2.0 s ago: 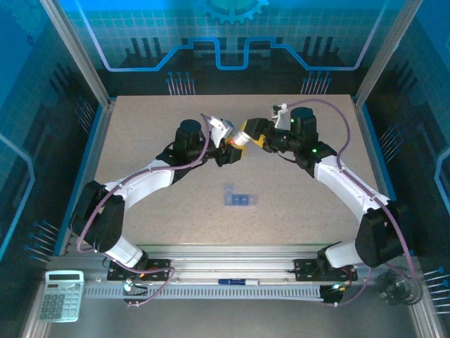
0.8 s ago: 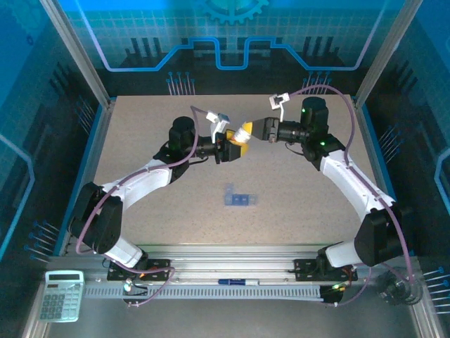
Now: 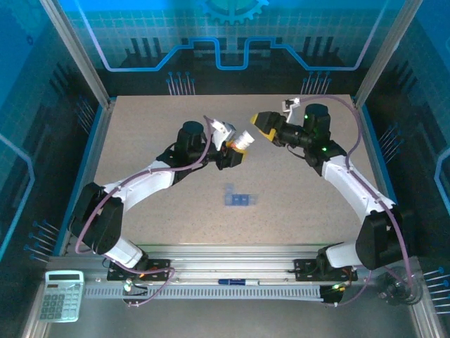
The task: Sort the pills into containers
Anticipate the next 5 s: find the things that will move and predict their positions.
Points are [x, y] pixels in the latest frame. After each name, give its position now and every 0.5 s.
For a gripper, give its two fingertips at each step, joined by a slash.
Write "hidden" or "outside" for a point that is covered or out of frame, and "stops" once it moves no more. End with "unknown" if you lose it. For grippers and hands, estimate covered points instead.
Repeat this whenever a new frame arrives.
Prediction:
white pill bottle with orange label: [240, 144] [239, 146] [240, 147] [243, 148] [238, 149] [232, 151] [230, 151] [224, 164] [219, 178] [218, 188] [219, 196]
white bottle cap: [248, 137] [248, 138] [249, 139] hidden hidden hidden [285, 182] hidden hidden hidden hidden
robot's left gripper: [241, 146]/[246, 154] [240, 146]/[246, 154] [241, 147]/[247, 155] [247, 151]/[250, 159] [242, 150]/[246, 157] [234, 154]/[239, 161] [232, 153]/[237, 160] [226, 160]/[232, 165] [219, 184]/[226, 188] [219, 193]/[226, 197] [218, 202]/[225, 206]
robot's right gripper: [252, 120]/[259, 129] [243, 130]/[249, 136] [244, 132]/[249, 134] [258, 124]/[260, 123] [272, 140]/[278, 142] [282, 172]/[290, 175] [279, 176]/[293, 181] [269, 168]/[285, 173] [250, 179]/[265, 180] [246, 183]/[261, 182] [245, 194]/[260, 191]

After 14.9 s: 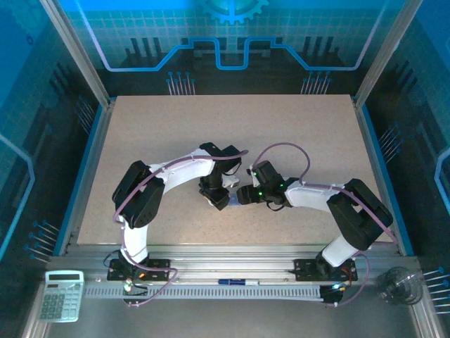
robot's right gripper: [241, 196]/[255, 193] [240, 196]/[255, 193] [241, 196]/[254, 193] [244, 201]/[254, 199] [246, 211]/[257, 208] [247, 203]/[261, 199] [245, 187]/[260, 186] [240, 178]/[253, 179] [239, 176]/[252, 176] [241, 180]/[254, 179] [244, 189]/[257, 187]

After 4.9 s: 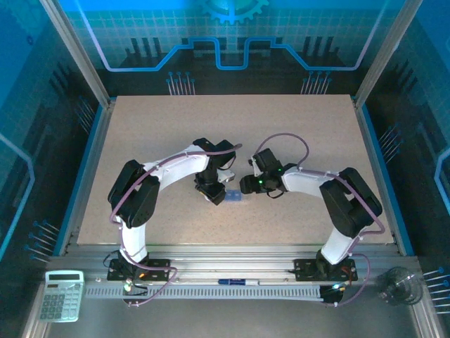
robot's right gripper: [244, 188]/[256, 186] [246, 191]/[259, 190] [246, 191]/[259, 190] [246, 197]/[258, 194] [246, 197]/[261, 194] [242, 204]/[257, 201] stops

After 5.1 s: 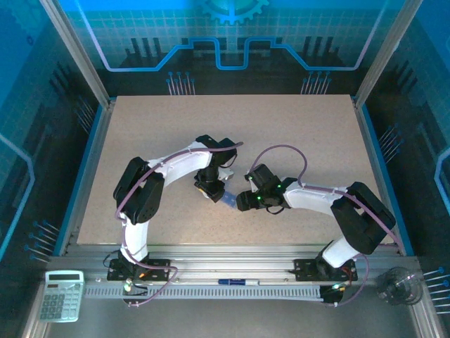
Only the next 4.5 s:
white pill bottle with orange label: [212, 192] [212, 192] [212, 192] [212, 194] [211, 193] [211, 191] [213, 190] [214, 188] [216, 180] [217, 171]
robot's left gripper: [205, 194]/[213, 200] [205, 194]/[213, 201] [205, 194]/[213, 201] [205, 197]/[213, 203] [205, 198]/[213, 204] [205, 198]/[213, 204] [205, 197]/[213, 203] [206, 198]/[214, 203] [208, 192]/[216, 197] [217, 173]/[225, 178]
robot's right gripper: [240, 204]/[255, 201] [240, 204]/[255, 201] [240, 204]/[255, 201] [240, 204]/[254, 201] [240, 204]/[254, 201] [239, 203]/[254, 201] [239, 203]/[254, 201] [240, 205]/[257, 203] [243, 202]/[260, 199] [263, 183]/[281, 184]

